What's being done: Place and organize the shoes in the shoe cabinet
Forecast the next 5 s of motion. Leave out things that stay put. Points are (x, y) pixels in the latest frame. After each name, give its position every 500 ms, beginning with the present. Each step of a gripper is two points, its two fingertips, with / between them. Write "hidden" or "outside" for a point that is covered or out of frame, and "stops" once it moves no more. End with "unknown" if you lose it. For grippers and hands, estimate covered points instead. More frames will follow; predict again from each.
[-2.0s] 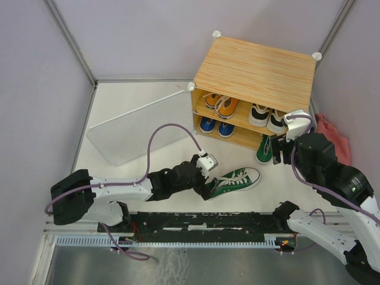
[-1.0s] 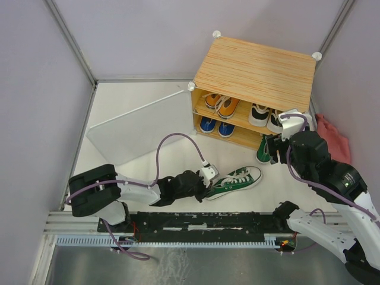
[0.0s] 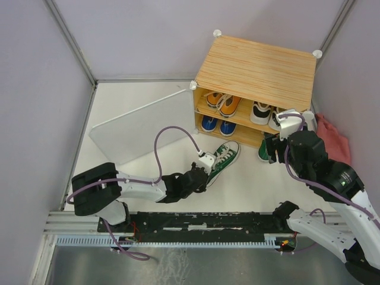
green sneaker with white laces: (222, 163) (226, 159) (235, 153) (244, 147) (254, 142) (243, 132) (248, 130) stops
green sneaker with white laces: (267, 146) (270, 143) (269, 143) (268, 142) (268, 142) (268, 142) (268, 142) (268, 142) (269, 142) (270, 141) (270, 139)
robot's left gripper: (209, 174)/(209, 174) (212, 170)/(213, 170) (220, 168)/(220, 169) (242, 156)/(243, 156) (249, 142)/(250, 142) (240, 130)/(240, 130) (247, 127)/(248, 127) (240, 125)/(254, 128) (242, 133)/(259, 142) (262, 145)/(275, 157) (269, 146)/(271, 148)

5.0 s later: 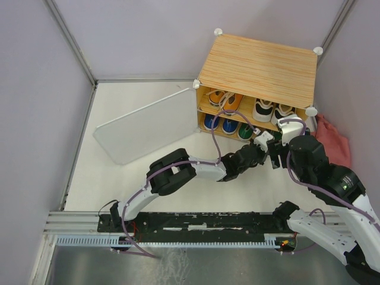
translucent white cabinet door: (149, 125) (149, 125) (149, 125) (149, 125) (149, 125) (149, 125) (149, 125) (153, 129) (165, 140) (178, 150) (217, 146)
robot's left gripper: (268, 146)/(271, 149) (271, 143)/(271, 143) (269, 131)/(269, 131) (262, 134)/(272, 140) (246, 141)/(262, 153) (209, 104)/(231, 118) (126, 73)/(149, 72) (121, 85)/(142, 87) (136, 101)/(156, 106) (163, 116)/(177, 123) (206, 133)/(216, 143)
robot's right gripper: (272, 151)/(293, 144) (274, 151)/(295, 144) (274, 151)/(295, 144) (274, 151)/(296, 144) (273, 148)/(295, 141) (266, 137)/(292, 129) (260, 134)/(286, 125) (262, 135)/(288, 125) (272, 143)/(297, 131) (275, 144)/(301, 131) (275, 143)/(301, 131)

